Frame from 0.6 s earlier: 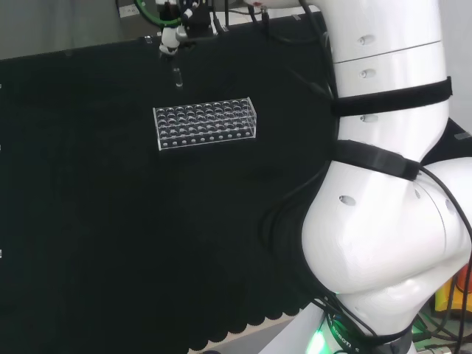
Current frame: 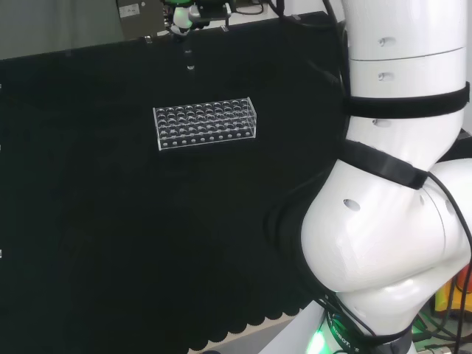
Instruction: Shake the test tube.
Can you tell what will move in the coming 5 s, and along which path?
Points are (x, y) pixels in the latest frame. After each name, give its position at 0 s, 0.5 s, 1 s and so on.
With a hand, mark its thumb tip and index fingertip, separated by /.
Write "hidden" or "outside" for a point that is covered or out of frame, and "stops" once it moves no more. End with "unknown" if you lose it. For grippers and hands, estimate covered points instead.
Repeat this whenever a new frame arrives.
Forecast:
clear test tube: (188, 50) (240, 42) (292, 34) (324, 29) (275, 34) (225, 38) (205, 41) (262, 36) (320, 28) (290, 30) (238, 34)
five-fingered robot hand: (182, 38)/(188, 32) (234, 30)/(240, 24) (285, 21)/(292, 15) (317, 16)/(324, 10) (269, 20)/(275, 14) (221, 25)/(227, 18) (201, 28)/(207, 21) (258, 22)/(264, 16) (313, 15)/(320, 9) (283, 16)/(290, 10) (232, 20)/(239, 14)

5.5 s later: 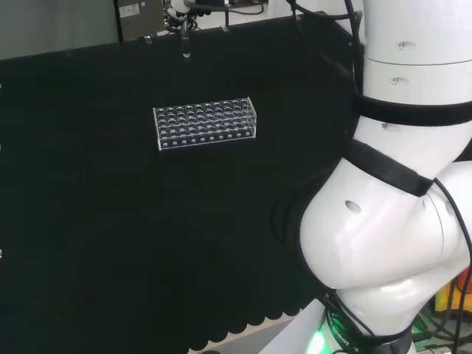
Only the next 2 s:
clear test tube: (185, 38) (221, 39) (282, 35) (308, 31) (261, 41)
five-fingered robot hand: (181, 24)/(187, 18) (216, 25)/(223, 19) (277, 20)/(284, 14) (302, 16)/(309, 10) (256, 27)/(263, 20)

